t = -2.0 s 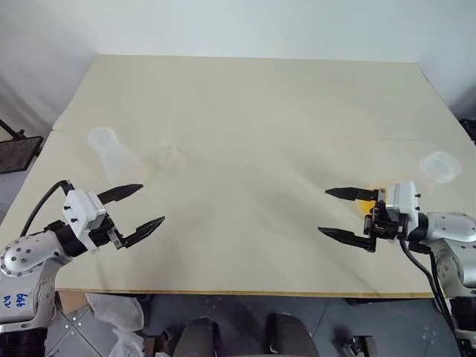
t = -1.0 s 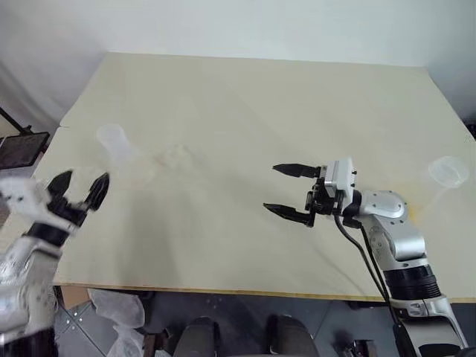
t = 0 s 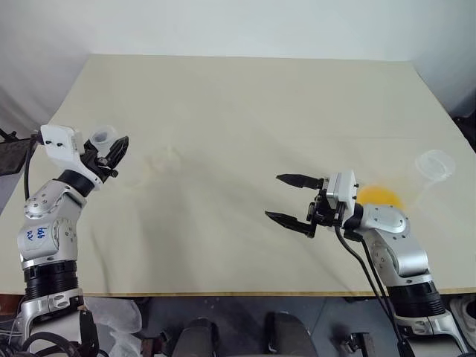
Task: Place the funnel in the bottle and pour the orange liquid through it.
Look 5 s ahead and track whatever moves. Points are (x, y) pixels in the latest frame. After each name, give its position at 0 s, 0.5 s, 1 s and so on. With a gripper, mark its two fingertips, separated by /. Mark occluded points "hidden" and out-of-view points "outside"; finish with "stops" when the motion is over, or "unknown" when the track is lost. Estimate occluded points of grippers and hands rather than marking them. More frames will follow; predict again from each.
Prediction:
small translucent conical bottle: (120, 157) (196, 150) (253, 166) (262, 166) (260, 164) (256, 163) stops
clear funnel: (164, 160) (179, 156) (176, 156) (176, 156) (176, 156) (174, 157) (172, 157) (172, 157) (170, 157) (168, 156) (171, 151)
large clear carafe: (402, 187) (420, 197) (414, 193) (415, 193) (414, 193) (410, 191) (406, 189) (406, 188) (408, 189) stops
left gripper: (95, 136)/(128, 136) (199, 123)/(215, 141) (264, 141)/(274, 160) (277, 139)/(284, 166) (252, 142)/(262, 170) (196, 155)/(215, 177) (139, 167)/(168, 185) (106, 179)/(140, 189) (132, 169)/(163, 174) (158, 159)/(186, 160) (165, 149)/(171, 149)
right gripper: (265, 212)/(276, 177) (320, 216)/(340, 185) (325, 217)/(352, 187) (318, 210)/(346, 180) (309, 205)/(334, 173) (296, 203)/(317, 170) (283, 201)/(300, 166) (273, 201)/(288, 165) (275, 203)/(290, 168) (276, 205)/(292, 171) (281, 205)/(299, 173)

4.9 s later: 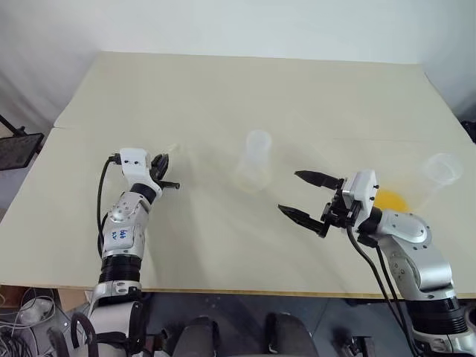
clear funnel: (167, 155) (187, 131) (239, 115) (251, 129) (258, 134) (259, 134) (258, 134) stops
large clear carafe: (409, 190) (413, 192) (408, 189) (408, 189) (408, 189) (408, 189) (407, 189) (405, 188) (405, 188) (402, 185) (402, 183)
left gripper: (161, 154)/(167, 154) (181, 127)/(184, 130) (228, 113)/(230, 118) (241, 122)/(241, 134) (252, 116)/(249, 150) (220, 125)/(229, 158) (218, 142)/(228, 176) (215, 155)/(225, 190) (212, 159)/(224, 195) (211, 158)/(224, 194) (209, 164)/(222, 199)
right gripper: (277, 205)/(294, 173) (297, 203)/(321, 172) (317, 190)/(350, 167) (315, 192)/(348, 170) (318, 190)/(353, 169) (348, 190)/(388, 173) (392, 219)/(437, 212) (413, 219)/(456, 217) (405, 180)/(440, 181) (393, 167)/(429, 170) (402, 159)/(429, 164)

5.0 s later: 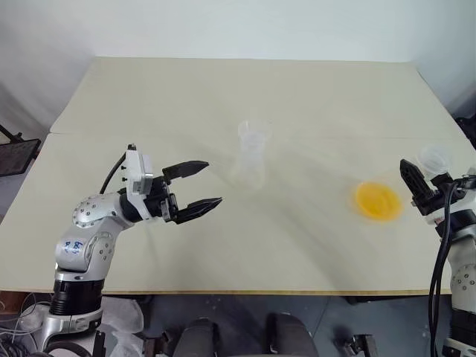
large clear carafe: (402, 183) (359, 152) (343, 128) (315, 102) (307, 94) (306, 88) (306, 82) (305, 77) (304, 75) stops
left gripper: (209, 164)/(222, 199) (191, 171)/(206, 200) (195, 165)/(212, 193) (202, 161)/(221, 189) (204, 159)/(225, 186) (206, 159)/(226, 185) (207, 158)/(228, 184) (210, 155)/(231, 181) stops
right gripper: (402, 159)/(429, 164) (351, 129)/(382, 130) (321, 115)/(348, 109) (293, 83)/(294, 104) (278, 86)/(276, 112) (273, 82)/(272, 118) (269, 80)/(270, 118) (267, 77)/(269, 116) stops

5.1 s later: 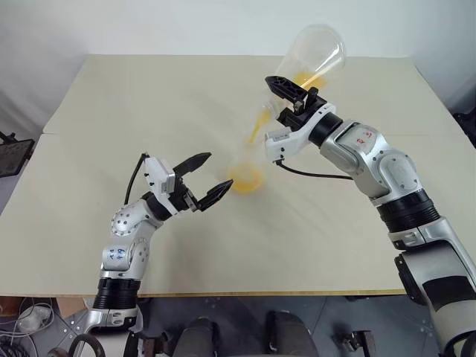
large clear carafe: (304, 72) (305, 69) (307, 68) (307, 67) (306, 61) (306, 60) (305, 60) (313, 63) (374, 138) (399, 170) (398, 171)
left gripper: (211, 153)/(234, 179) (212, 152)/(234, 178) (213, 152)/(235, 178) (213, 150)/(235, 177) (213, 148)/(235, 175) (221, 139)/(243, 167) (221, 135)/(244, 164) (218, 135)/(241, 164) (213, 141)/(236, 168) (210, 140)/(233, 168) (203, 144)/(224, 174)
right gripper: (265, 78)/(268, 114) (266, 76)/(268, 112) (267, 77)/(270, 112) (267, 76)/(270, 112) (264, 71)/(268, 107) (264, 71)/(268, 107) (262, 71)/(266, 107) (295, 39)/(283, 80) (368, 113)/(400, 111) (395, 146)/(425, 151) (377, 138)/(406, 125)

